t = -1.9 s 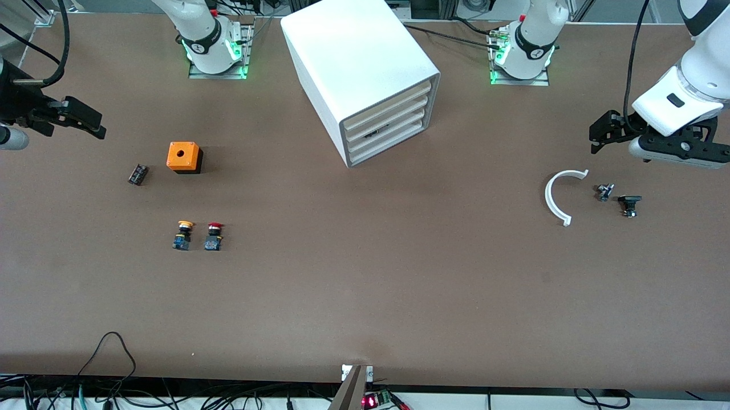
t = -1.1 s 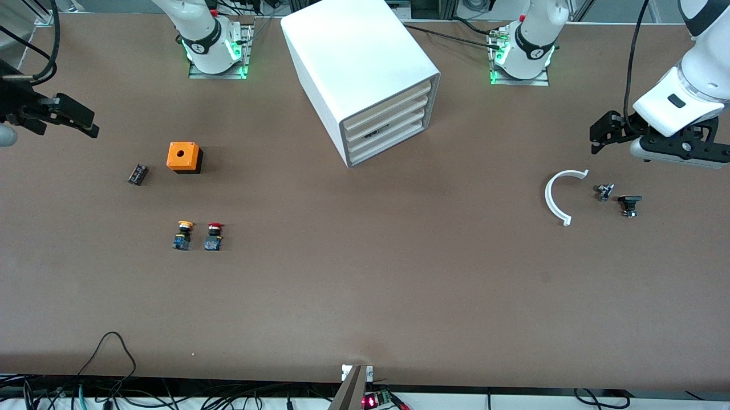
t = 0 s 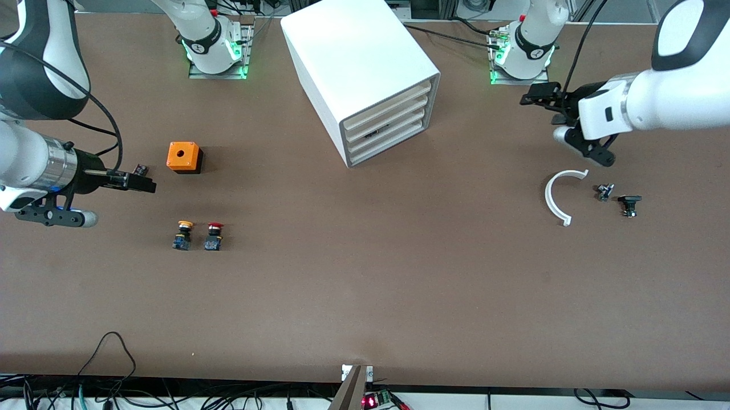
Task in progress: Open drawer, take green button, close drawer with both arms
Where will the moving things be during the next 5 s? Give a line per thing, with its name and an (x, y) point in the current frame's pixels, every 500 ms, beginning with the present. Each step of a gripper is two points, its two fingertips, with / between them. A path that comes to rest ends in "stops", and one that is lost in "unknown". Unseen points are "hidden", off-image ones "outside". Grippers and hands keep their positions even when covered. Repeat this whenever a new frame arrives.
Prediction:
white bottom drawer: (374, 118) (374, 118) (374, 118) (374, 118) (374, 118) (375, 119) (376, 121) (377, 123) (392, 144) (397, 151) (397, 151)
green push button: hidden hidden hidden hidden hidden hidden hidden (380, 137) (395, 166) (400, 173) (400, 173)
robot's left gripper: (522, 101)/(550, 119) (478, 115)/(490, 136) (448, 127)/(453, 146) (418, 122)/(421, 136) (404, 123)/(406, 133) (404, 122)/(405, 130) (400, 122)/(400, 125) (405, 133)/(405, 136) (423, 165)/(423, 168) (430, 174)/(433, 183) (458, 177)/(464, 190)
robot's right gripper: (116, 183)/(153, 188) (160, 195)/(194, 206) (195, 207)/(227, 224) (217, 211)/(245, 233) (240, 211)/(263, 237) (254, 213)/(274, 242) (278, 210)/(293, 242) (298, 203)/(314, 233) (337, 178)/(358, 205) (368, 158)/(390, 183) (379, 160)/(399, 184)

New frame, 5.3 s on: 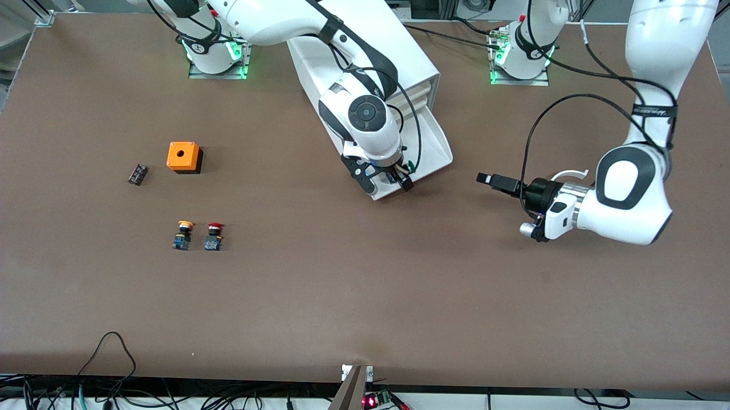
white bottom drawer: (397, 151) (397, 151) (397, 151) (397, 151) (397, 151) (397, 151) (392, 145) (382, 130) (376, 120) stops
green push button: (400, 173) (400, 173) (398, 175) (367, 193) (316, 219) (264, 240) (248, 243) stops
robot's left gripper: (477, 177)/(491, 185) (483, 176)/(515, 175) (508, 191)/(543, 188) (502, 202)/(536, 197) (456, 215)/(485, 205) (418, 202)/(442, 190) (406, 189)/(431, 177) (390, 167)/(416, 156) (381, 154)/(407, 144) (375, 145)/(401, 136) (374, 144)/(401, 136)
robot's right gripper: (385, 162)/(404, 185) (390, 167)/(403, 184) (393, 172)/(401, 182) (368, 190)/(380, 198) (308, 224)/(322, 227) (250, 249)/(264, 249) (236, 249)/(249, 250) (234, 243)/(254, 243) (194, 257)/(226, 257) (140, 231)/(178, 233) (104, 190)/(146, 192)

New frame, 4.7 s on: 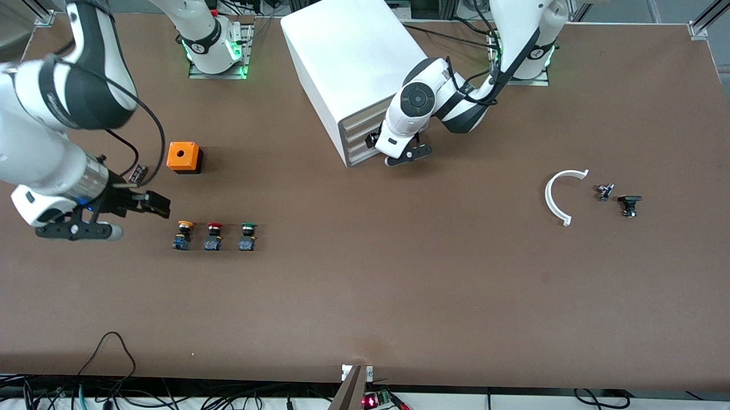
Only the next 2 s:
robot's left gripper: (374, 145)/(401, 136) (374, 145)/(401, 136) (401, 165)/(431, 160) (456, 181)/(495, 183) (537, 182)/(582, 194)
robot's right gripper: (125, 212)/(165, 213) (91, 173)/(134, 175) (79, 139)/(125, 141) (70, 132)/(117, 135) (67, 133)/(113, 135)

